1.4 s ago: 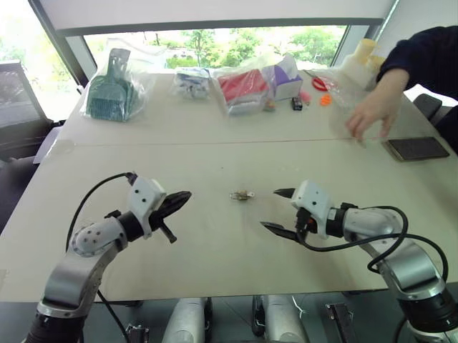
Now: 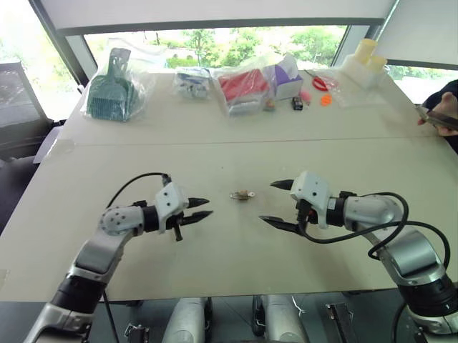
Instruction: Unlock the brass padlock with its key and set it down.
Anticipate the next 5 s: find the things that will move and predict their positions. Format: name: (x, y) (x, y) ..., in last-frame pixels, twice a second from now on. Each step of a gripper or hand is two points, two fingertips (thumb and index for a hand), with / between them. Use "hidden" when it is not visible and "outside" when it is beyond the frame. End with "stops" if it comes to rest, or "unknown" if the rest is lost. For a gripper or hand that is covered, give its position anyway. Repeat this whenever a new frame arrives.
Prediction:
brass padlock: (240, 195) (241, 195) (244, 195) (245, 195) (228, 200) (209, 190) (208, 189) (207, 188) (210, 186) (205, 179) (204, 182)
small silver key: (250, 194) (252, 194) (255, 195) (256, 194) (240, 199) (222, 188) (221, 187) (220, 186) (222, 185) (217, 177) (217, 178)
black smartphone: (442, 120) (439, 128) (441, 131) (442, 133) (437, 128) stops
left gripper: (210, 201)/(213, 212) (232, 184)/(238, 210) (242, 182)/(247, 208) (246, 187)/(248, 200) (229, 194)/(233, 203) (210, 183)/(212, 195) (209, 182)/(211, 194) (208, 182)/(210, 192) (211, 179)/(213, 192) (205, 173)/(209, 185) (204, 177)/(207, 187)
right gripper: (270, 184)/(259, 217) (272, 185)/(259, 217) (273, 189)/(260, 221) (275, 190)/(261, 220) (260, 174)/(248, 207) (233, 173)/(231, 203) (227, 178)/(226, 195) (220, 183)/(222, 187) (221, 183)/(222, 187) (219, 176)/(221, 190) (218, 165)/(221, 185)
human hand: (445, 97)/(419, 124) (448, 102)/(428, 136) (454, 104)/(433, 143) (456, 107)/(436, 145) (444, 100)/(425, 139) (447, 100)/(428, 139) stops

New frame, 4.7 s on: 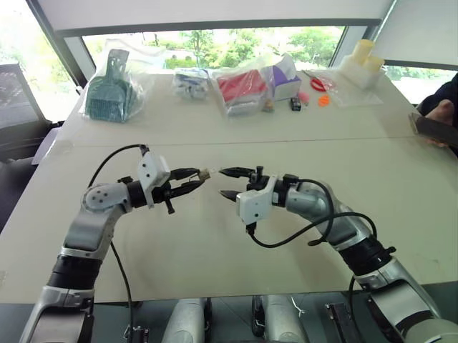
brass padlock: (201, 175) (206, 187) (210, 189) (209, 190) (213, 190) (212, 189) (214, 189) (215, 188) (228, 187) (240, 186) (248, 188)
small silver key: (213, 171) (219, 184) (223, 187) hidden hidden hidden hidden hidden hidden hidden (260, 189)
black smartphone: (438, 129) (437, 128) (435, 129) (435, 126) (437, 126) (437, 126) (436, 126) (435, 126) (432, 125) (429, 124) (427, 124)
left gripper: (200, 170)/(205, 180) (206, 182)/(209, 192) (210, 183)/(212, 194) (210, 184)/(213, 195) (200, 169)/(205, 191) (206, 184)/(206, 187) (210, 187)/(210, 190) (209, 191)/(210, 193) stops
right gripper: (218, 171)/(220, 192) (218, 161)/(222, 181) (206, 178)/(212, 196) (208, 187)/(210, 191) (213, 186)/(214, 191) (211, 185)/(213, 191) (212, 185)/(214, 191) (214, 183)/(216, 189) (226, 181)/(229, 190) (237, 178)/(241, 190) (244, 172)/(250, 194)
human hand: (447, 102)/(427, 141) (451, 102)/(427, 139) (451, 120)/(427, 141) (451, 118)/(428, 136) (452, 104)/(425, 135) (451, 105)/(426, 135) (450, 110)/(427, 136) (446, 124)/(427, 135) (435, 119)/(424, 134) (424, 114)/(420, 133) (417, 111)/(419, 133)

